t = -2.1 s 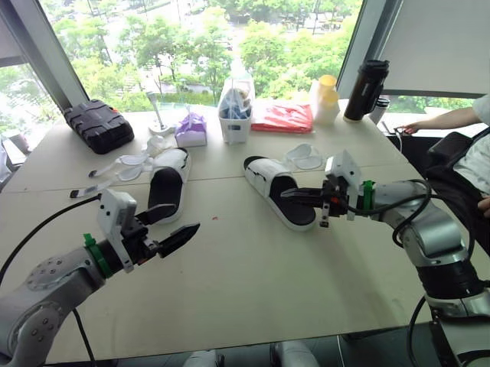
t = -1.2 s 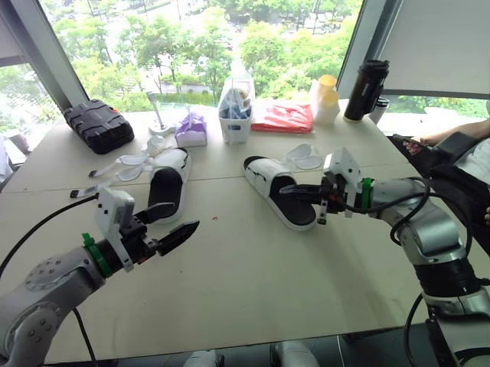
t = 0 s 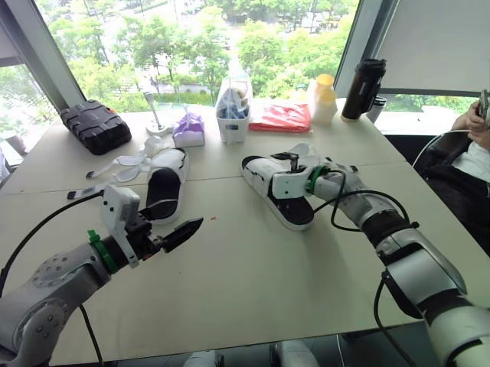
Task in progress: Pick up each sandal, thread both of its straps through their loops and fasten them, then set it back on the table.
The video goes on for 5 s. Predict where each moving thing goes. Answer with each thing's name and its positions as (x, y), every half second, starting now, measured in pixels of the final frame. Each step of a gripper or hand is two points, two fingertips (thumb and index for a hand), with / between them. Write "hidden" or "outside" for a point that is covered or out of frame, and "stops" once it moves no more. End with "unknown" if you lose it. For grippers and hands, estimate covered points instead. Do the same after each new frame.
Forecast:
white and black strap sandal: (277, 191) (271, 191) (264, 192) (249, 231) (249, 251) (249, 244) (249, 243) (250, 242) stops
smartphone: (485, 105) (480, 106) (475, 107) (462, 111) (464, 109) (465, 109) (466, 110) (467, 111) (468, 112) stops
left gripper: (178, 201)/(204, 218) (176, 199)/(203, 216) (175, 197)/(202, 214) (175, 193)/(201, 210) (178, 202)/(204, 220) (180, 202)/(206, 220) (178, 213)/(201, 232) (177, 224)/(196, 245) (197, 237)/(202, 244) (203, 239)/(206, 245) (206, 239)/(209, 245)
right gripper: (268, 157)/(266, 175) (256, 169)/(257, 183) (244, 180)/(249, 190) (234, 229)/(239, 232) (225, 248)/(232, 251) (224, 239)/(231, 244) (244, 222)/(252, 242) (264, 205)/(273, 239) (276, 181)/(274, 217) (264, 175)/(262, 201) (245, 173)/(247, 187)
hand on the left: (479, 107)/(485, 121) (475, 108)/(481, 120) (470, 109)/(477, 120) (459, 112)/(466, 120) (460, 111)/(467, 120) (462, 110)/(469, 119) (462, 111)/(469, 120) (463, 112)/(470, 122) (464, 114)/(471, 123) (466, 114)/(472, 124) (467, 115)/(474, 125)
hand on the right: (479, 131)/(469, 135) (479, 129)/(468, 132) (479, 126)/(467, 129) (471, 125)/(457, 128) (476, 122)/(461, 128) (479, 124)/(462, 128) (478, 125)/(463, 128) (478, 125)/(464, 129) (479, 127)/(465, 131) stops

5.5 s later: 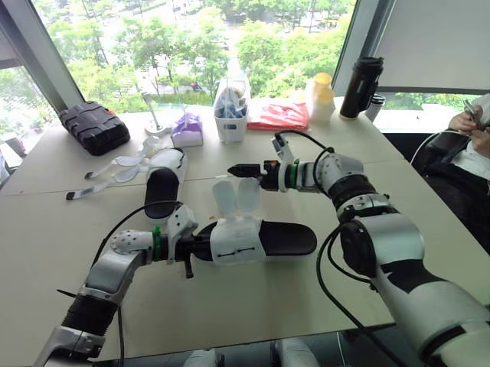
smartphone: (473, 115) (473, 115) (472, 115) (470, 114) (459, 114) (461, 115) (466, 117) (471, 119) stops
right gripper: (227, 171)/(231, 173) (226, 151)/(231, 155) (229, 156)/(233, 160) (230, 203)/(236, 210) (234, 267)/(253, 298) (274, 230)/(285, 276) (250, 260)/(258, 279) (230, 285)/(236, 284) (232, 280)/(236, 280) (238, 231)/(242, 233) (240, 222)/(243, 223)
hand on the left: (469, 115)/(476, 125) (469, 115)/(476, 125) (469, 115)/(476, 125) (466, 115)/(474, 125) (456, 115)/(463, 124) (457, 115)/(465, 125) (463, 118)/(470, 127) (467, 120)/(475, 129) stops
hand on the right: (482, 130)/(470, 134) (482, 130)/(470, 134) (482, 130)/(470, 134) (481, 130)/(469, 134) (474, 127)/(459, 131) (475, 128)/(461, 131) (479, 131)/(466, 134) (483, 133)/(470, 137) stops

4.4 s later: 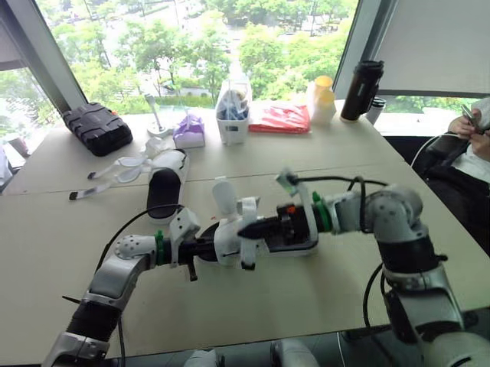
right gripper: (237, 233)/(241, 235) (239, 224)/(243, 225) (241, 215)/(245, 216) (241, 221)/(244, 222) (242, 235)/(246, 235) (251, 253)/(257, 241) (277, 264)/(281, 244) (256, 282)/(263, 264) (253, 283)/(259, 275) (260, 304)/(264, 301) (268, 312)/(271, 309)

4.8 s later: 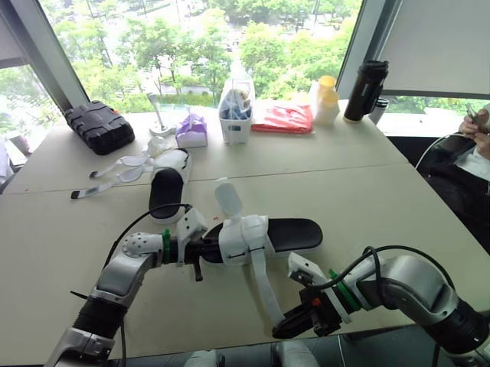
white and black strap sandal: (262, 240) (264, 240) (265, 239) (264, 239) (263, 239) (263, 239) (263, 239) (258, 229) stops
smartphone: (474, 118) (478, 120) (480, 121) (475, 119) (475, 119) (476, 119) (476, 115) (472, 109) stops
right gripper: (272, 334)/(274, 330) (262, 279)/(266, 277) (252, 231)/(256, 228) (244, 210)/(250, 205) (237, 197)/(241, 197) (235, 192)/(239, 193) (246, 182)/(250, 183) (236, 165)/(240, 168) (225, 174)/(229, 177) (231, 190)/(235, 192) (237, 193)/(237, 203)
hand on the right: (485, 132)/(475, 136) (488, 135)/(479, 138) (488, 136)/(480, 139) (486, 134)/(476, 137) (486, 133)/(476, 137) (486, 133)/(476, 137) (485, 113)/(478, 132) (482, 124)/(469, 128) (482, 122)/(468, 125) (481, 125)/(468, 129) (482, 128)/(469, 131)

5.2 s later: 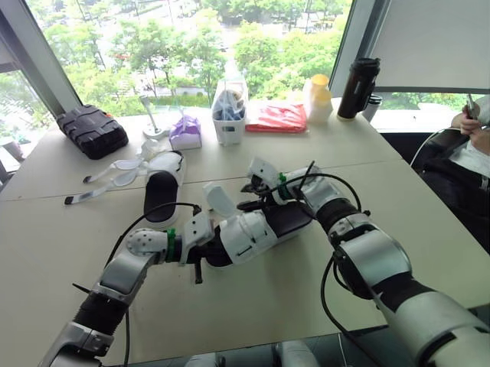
white and black strap sandal: (258, 234) (263, 240) (264, 241) (264, 241) (263, 240) (263, 240) (263, 240) (263, 240) (263, 239) (268, 248) (270, 248)
right gripper: (240, 190)/(237, 206) (250, 195)/(244, 211) (264, 186)/(256, 199) (237, 193)/(244, 194) (213, 203)/(221, 202) (198, 190)/(206, 192) (194, 177)/(201, 180) (200, 171)/(206, 174) (218, 220)/(222, 222) (220, 266)/(225, 270) (220, 270)/(243, 297)

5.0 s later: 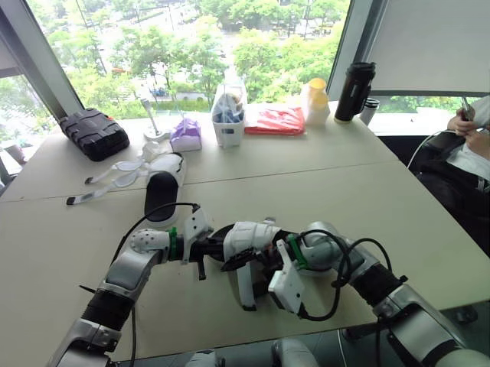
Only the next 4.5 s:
white and black strap sandal: (270, 248) (276, 249) (270, 245) (268, 238) stops
smartphone: (467, 109) (476, 116) (464, 120) (473, 120) (479, 117) (477, 115) (477, 114) (480, 115) (479, 116) (476, 117)
left gripper: (224, 242)/(225, 249) (230, 244)/(231, 251) (228, 244)/(229, 251) (233, 246)/(234, 252) stops
right gripper: (220, 270)/(243, 297) (266, 274)/(284, 308) (260, 255)/(272, 294) (271, 249)/(281, 280) (280, 271)/(282, 262) (265, 283)/(269, 275) (244, 245)/(248, 244) (238, 232)/(242, 232) stops
hand on the left: (462, 112)/(471, 123) (470, 118)/(479, 129) (458, 123)/(467, 135) (467, 123)/(477, 134) (473, 120)/(483, 132) (470, 117)/(480, 129) stops
hand on the right: (480, 130)/(466, 135) (486, 138)/(475, 141) (478, 141)/(464, 146) (484, 143)/(472, 146) (487, 141)/(478, 145) (486, 137)/(476, 141) (486, 135)/(475, 139) (488, 135)/(478, 139) (486, 128)/(478, 138) (483, 117)/(475, 137)

